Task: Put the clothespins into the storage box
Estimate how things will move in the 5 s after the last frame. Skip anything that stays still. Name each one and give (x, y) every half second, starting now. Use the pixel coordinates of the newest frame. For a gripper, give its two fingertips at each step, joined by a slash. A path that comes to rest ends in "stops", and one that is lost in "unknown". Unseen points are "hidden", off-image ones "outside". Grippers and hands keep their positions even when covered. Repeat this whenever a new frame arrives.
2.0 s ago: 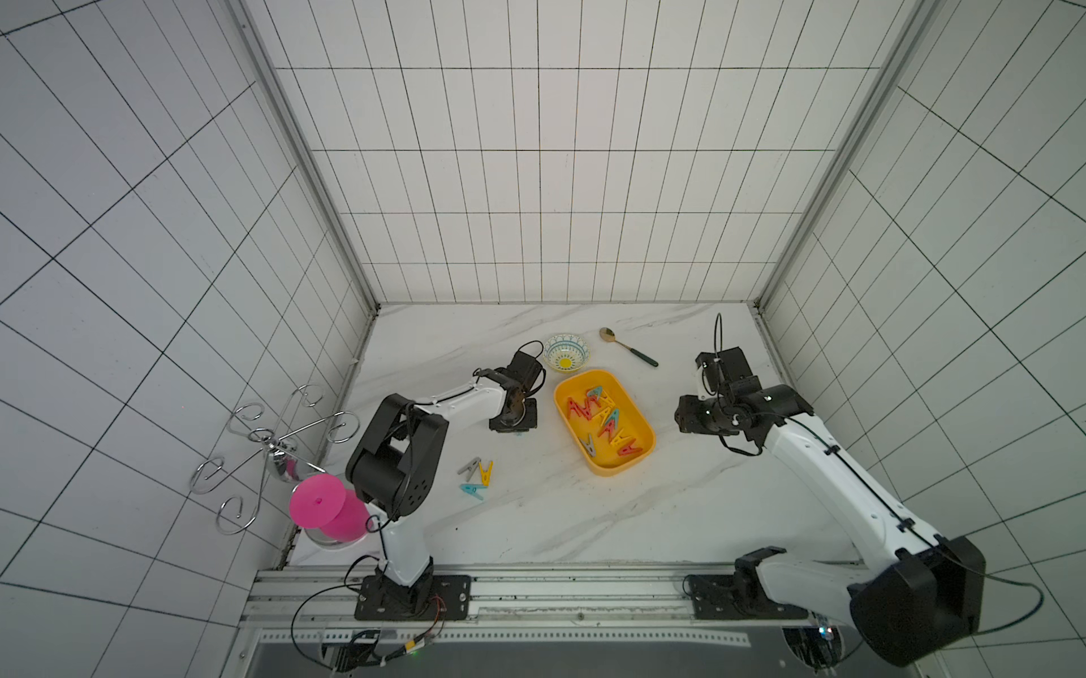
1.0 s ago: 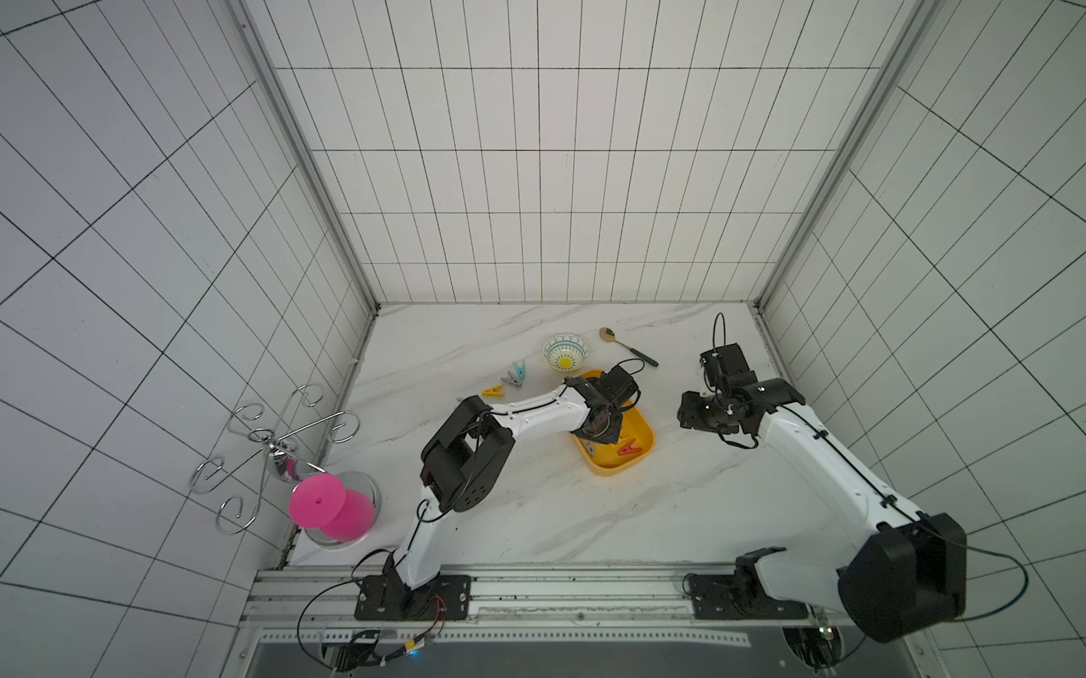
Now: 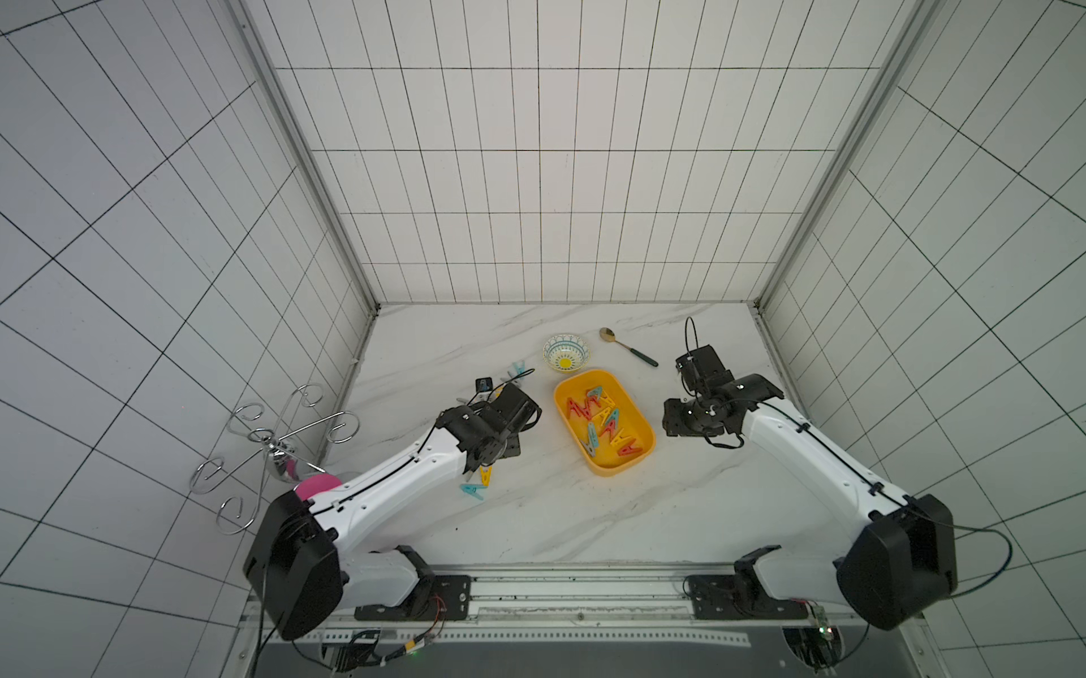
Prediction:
yellow clothespin: (487, 475) hidden hidden hidden hidden hidden hidden hidden (606, 429) stops
left gripper: (489, 454)/(506, 451) (480, 478)/(497, 475) (478, 476)/(495, 473) (485, 475)/(492, 473) (490, 468)/(497, 466) (563, 422)/(570, 422) (600, 428)/(610, 429) (573, 441)/(589, 441) (509, 468)/(524, 463) (474, 495)/(491, 488) (470, 497)/(487, 490)

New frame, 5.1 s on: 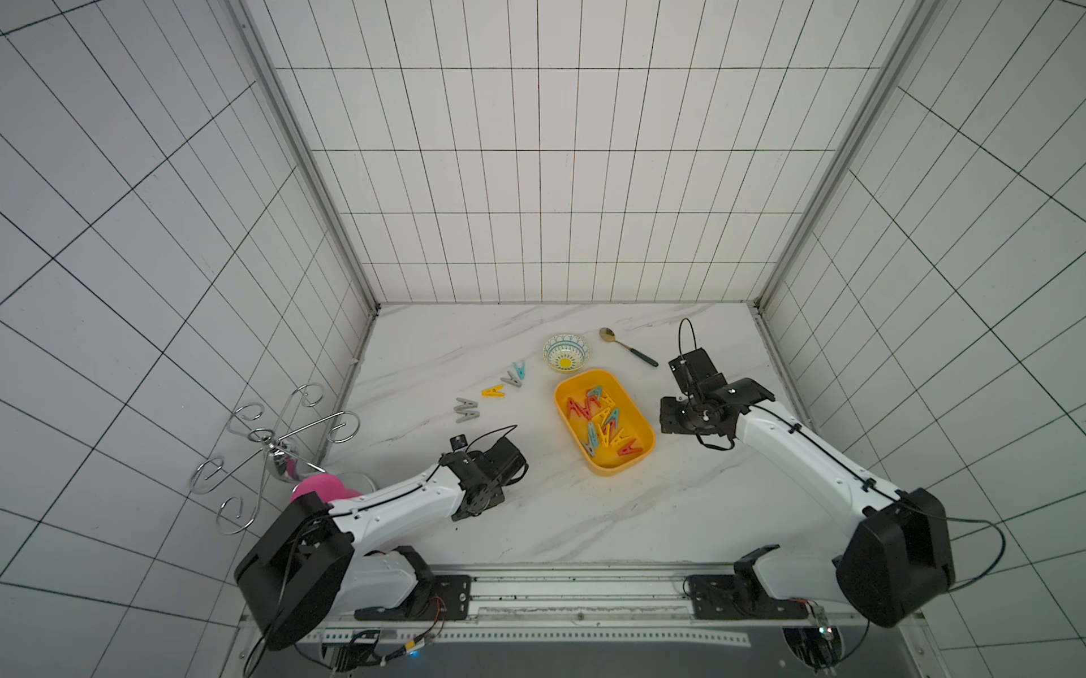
left gripper: (470, 497)/(487, 490) (476, 495)/(485, 492) (515, 468)/(522, 465) (575, 428)/(582, 427) (602, 421)/(611, 422) (584, 422)/(600, 423) (535, 433)/(551, 431) (485, 445)/(502, 440) (476, 456)/(493, 450) (470, 466)/(486, 459) (471, 468)/(483, 462)

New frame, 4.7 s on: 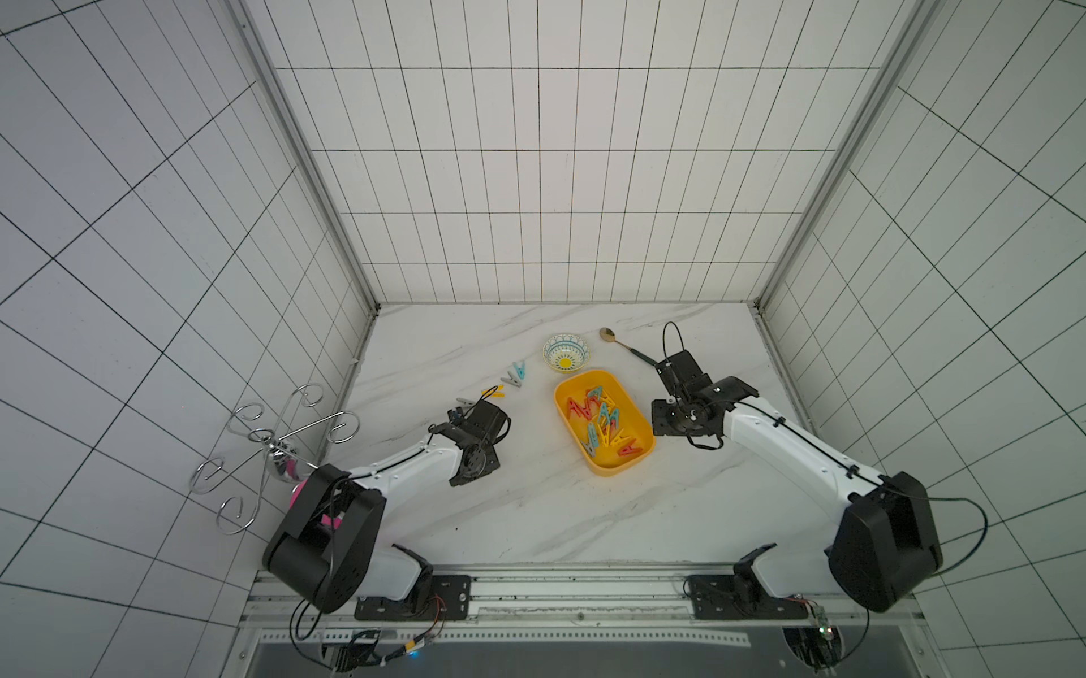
yellow storage box: (604, 420) (604, 420) (604, 420) (604, 420) (581, 432) (559, 442) stops
teal clothespin: (592, 437) (592, 437) (592, 437) (592, 437) (568, 449) (546, 459) stops
yellow clothespin: (606, 429) (606, 429) (606, 429) (606, 429) (581, 440) (558, 450) stops
teal clothespin: (602, 417) (602, 417) (602, 417) (602, 417) (578, 428) hidden hidden (557, 434) stops
left gripper: (468, 470)/(484, 463) (473, 466)/(482, 462) (490, 455)/(497, 452) (516, 439)/(523, 438) (525, 434)/(532, 433) (532, 432)/(539, 431) (530, 434)/(545, 431) (506, 415)/(522, 410) (485, 415)/(501, 409) (470, 420)/(485, 414) (470, 418)/(484, 412)
right gripper: (655, 412)/(655, 425) (653, 413)/(654, 427) (645, 411)/(647, 424) (633, 406)/(636, 418) (606, 419)/(611, 430) (590, 423)/(595, 436) (609, 407)/(615, 420) stops

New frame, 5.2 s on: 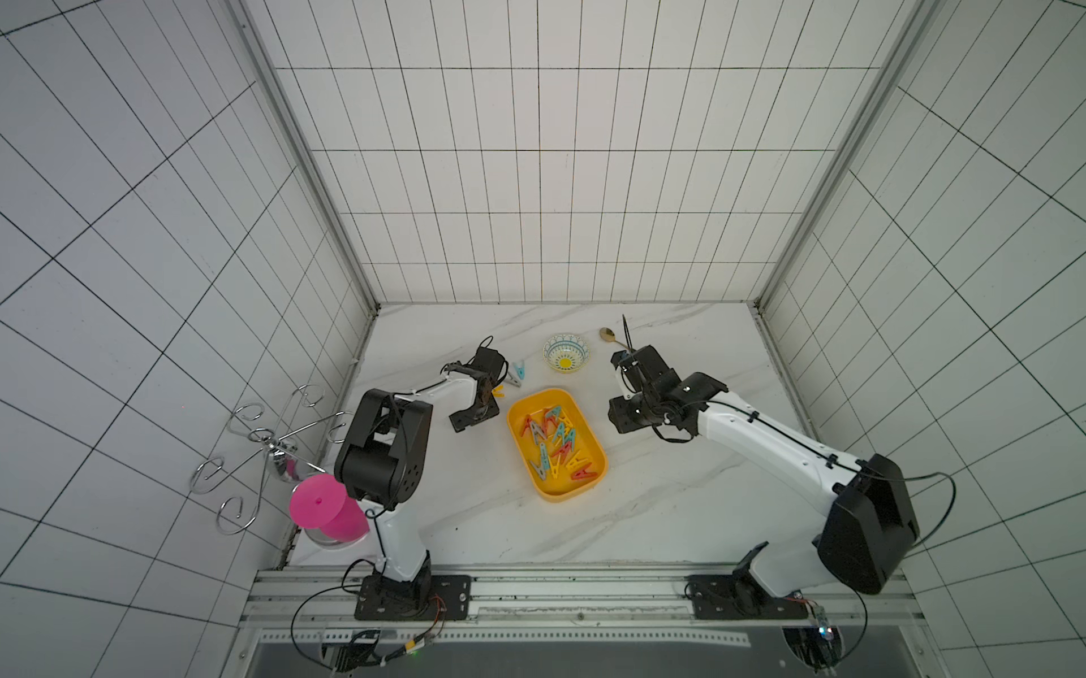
left gripper: (470, 417)/(484, 410) (468, 414)/(477, 410) (475, 416)/(482, 413) (514, 414)/(522, 412) (534, 426)/(549, 423) (505, 410)/(520, 405) (476, 408)/(492, 401) (464, 409)/(479, 401) stops
right gripper: (611, 410)/(616, 424) (611, 410)/(616, 424) (611, 409)/(615, 423) (620, 404)/(623, 417) (634, 398)/(636, 412) (633, 398)/(635, 412) (628, 402)/(630, 415) stops

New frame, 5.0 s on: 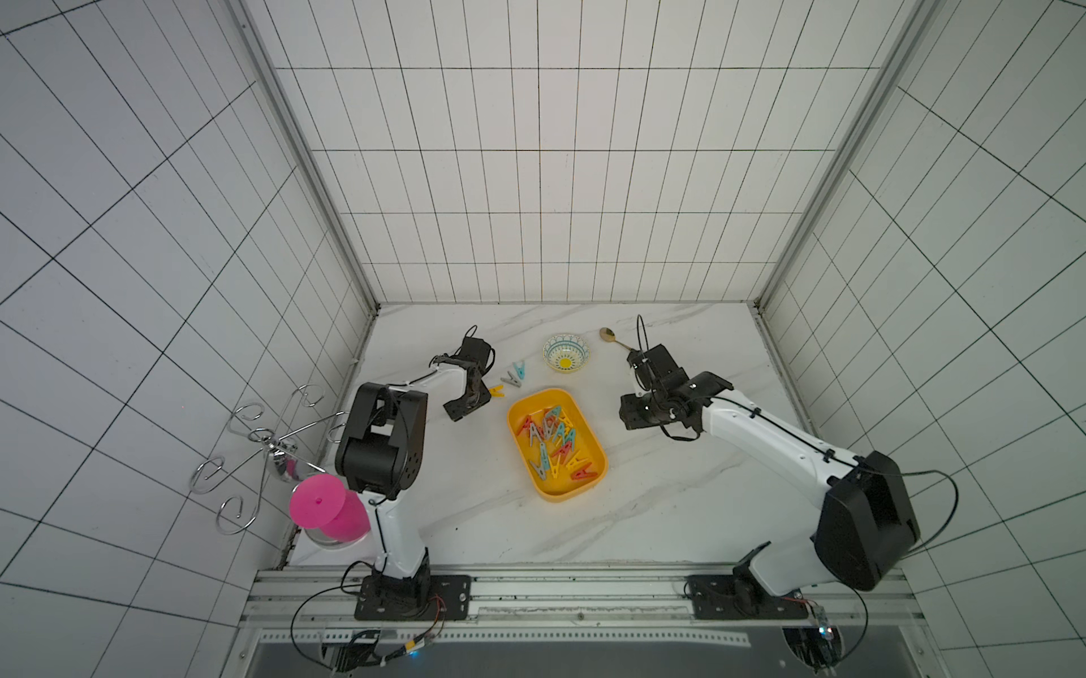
left gripper: (462, 405)/(475, 397) (458, 403)/(467, 398) (456, 405)/(463, 400) (518, 405)/(524, 403) (549, 438)/(559, 437) (541, 435)/(556, 434) (521, 412)/(536, 408) (503, 401)/(518, 395) (495, 397)/(511, 390) (492, 397)/(501, 393) (486, 401)/(493, 398)

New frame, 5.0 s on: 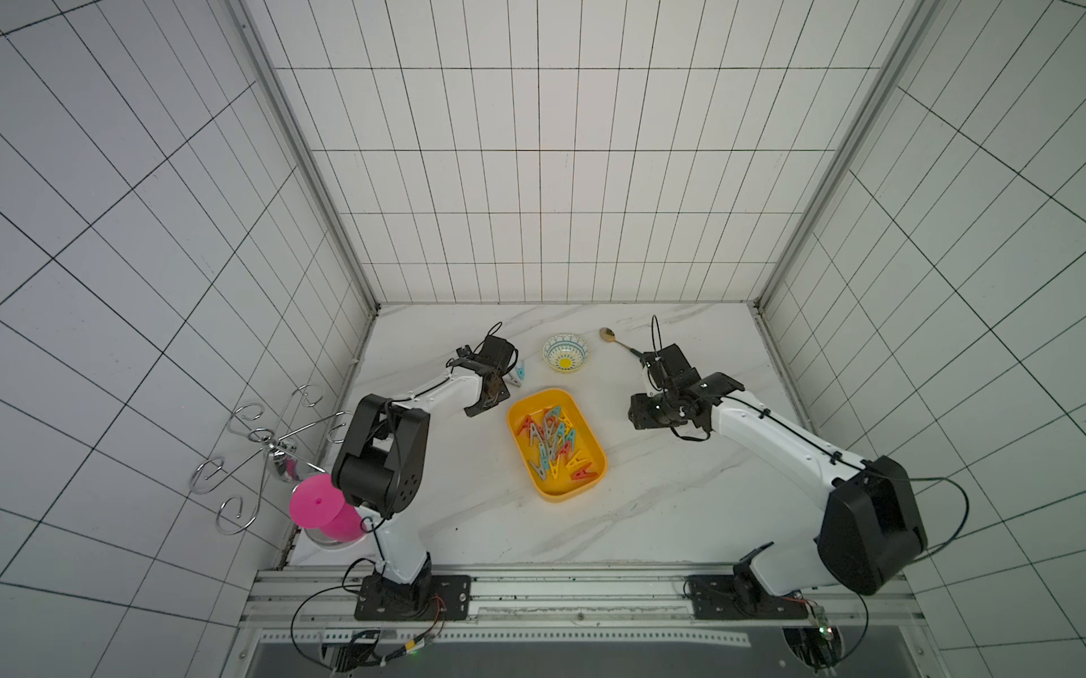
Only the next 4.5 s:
left gripper: (485, 402)/(492, 398) (554, 432)/(561, 430) (566, 449)/(580, 450) (548, 429)/(563, 427) (500, 384)/(515, 376) (498, 384)/(514, 376) (501, 381)/(511, 376) (503, 381)/(511, 376) (509, 393)/(517, 389) (515, 404)/(522, 401)

